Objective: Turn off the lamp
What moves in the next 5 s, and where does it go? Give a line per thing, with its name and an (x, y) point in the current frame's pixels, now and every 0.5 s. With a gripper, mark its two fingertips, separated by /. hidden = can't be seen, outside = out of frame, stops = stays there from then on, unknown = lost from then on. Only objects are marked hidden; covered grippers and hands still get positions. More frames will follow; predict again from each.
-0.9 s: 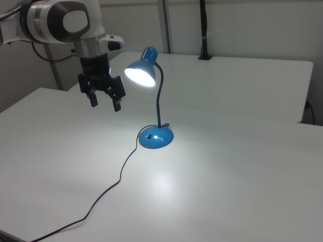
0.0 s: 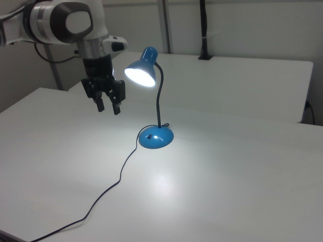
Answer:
gripper: (119, 113)/(103, 110) (120, 119)/(119, 118) (140, 127)/(140, 127) (151, 129)/(151, 129) (151, 137)/(151, 137) (151, 140)/(151, 140) (151, 139)/(151, 139) (149, 134)/(148, 134) (148, 138)/(147, 138) (144, 143)/(144, 143) (114, 130)/(110, 129)

